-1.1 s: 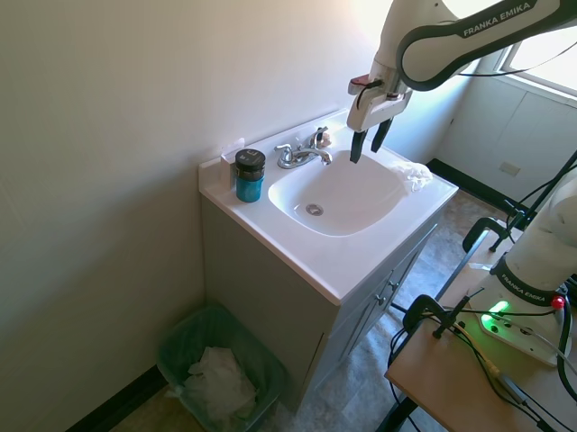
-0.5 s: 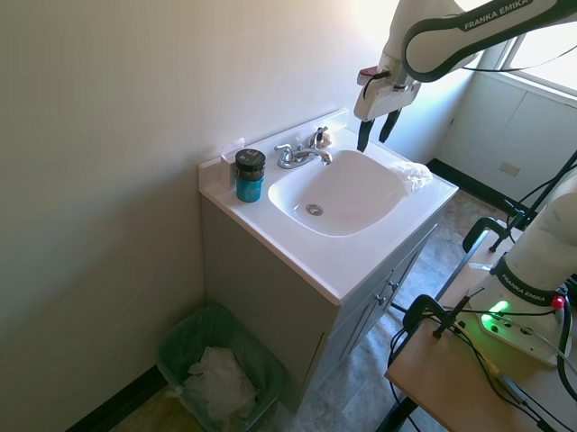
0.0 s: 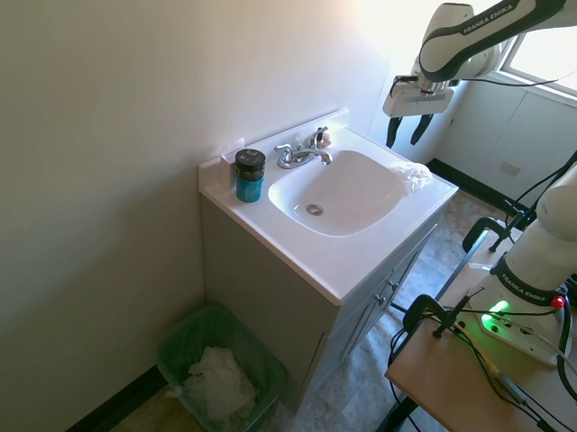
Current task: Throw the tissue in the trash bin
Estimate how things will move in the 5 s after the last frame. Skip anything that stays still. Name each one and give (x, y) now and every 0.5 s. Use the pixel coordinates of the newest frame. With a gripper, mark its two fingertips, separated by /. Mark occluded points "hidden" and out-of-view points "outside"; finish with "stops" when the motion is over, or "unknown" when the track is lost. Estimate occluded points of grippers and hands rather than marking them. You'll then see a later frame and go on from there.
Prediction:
crumpled white tissue: (411, 175) (411, 175) (411, 175) (411, 175) (403, 172) (388, 165) (331, 170) (273, 175) (230, 193) (225, 246) (220, 299)
gripper: (411, 142)/(389, 145) (425, 158)/(403, 161) (424, 169)/(402, 171) (422, 171)/(401, 172) (409, 168)/(398, 168) (397, 160)/(395, 161) (369, 125)/(369, 125) (294, 127)/(294, 127) (224, 184)/(224, 184) (206, 229)/(206, 229) (205, 238)/(199, 241)

